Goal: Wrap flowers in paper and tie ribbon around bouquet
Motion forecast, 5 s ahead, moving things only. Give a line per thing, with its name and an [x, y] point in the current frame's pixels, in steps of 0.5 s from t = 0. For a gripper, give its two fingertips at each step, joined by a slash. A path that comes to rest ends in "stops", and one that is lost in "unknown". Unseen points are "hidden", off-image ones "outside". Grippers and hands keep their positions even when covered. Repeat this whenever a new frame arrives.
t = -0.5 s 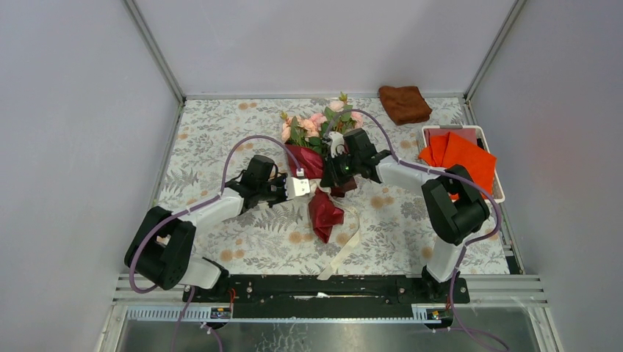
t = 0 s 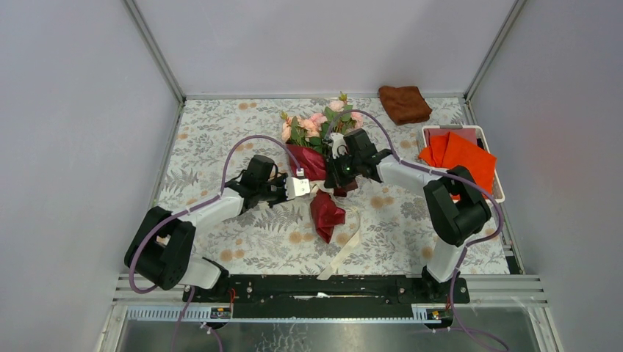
robot's left gripper: [291, 195]/[291, 195] [288, 193]/[288, 193] [287, 194]/[287, 194] [286, 197]/[286, 197] [288, 198]/[288, 198] [284, 198]/[284, 198] [272, 200]/[272, 200] [274, 201]/[274, 201] [275, 201]/[275, 201] [271, 192]/[271, 192] [271, 196]/[271, 196]
robot's right gripper: [326, 186]/[326, 186] [334, 180]/[334, 180] [347, 187]/[347, 187] [341, 191]/[341, 191] [335, 180]/[335, 180] [372, 199]/[372, 199] [383, 208]/[383, 208] [339, 213]/[349, 211] [337, 211]/[343, 211] [349, 206]/[349, 206] [367, 212]/[367, 212]

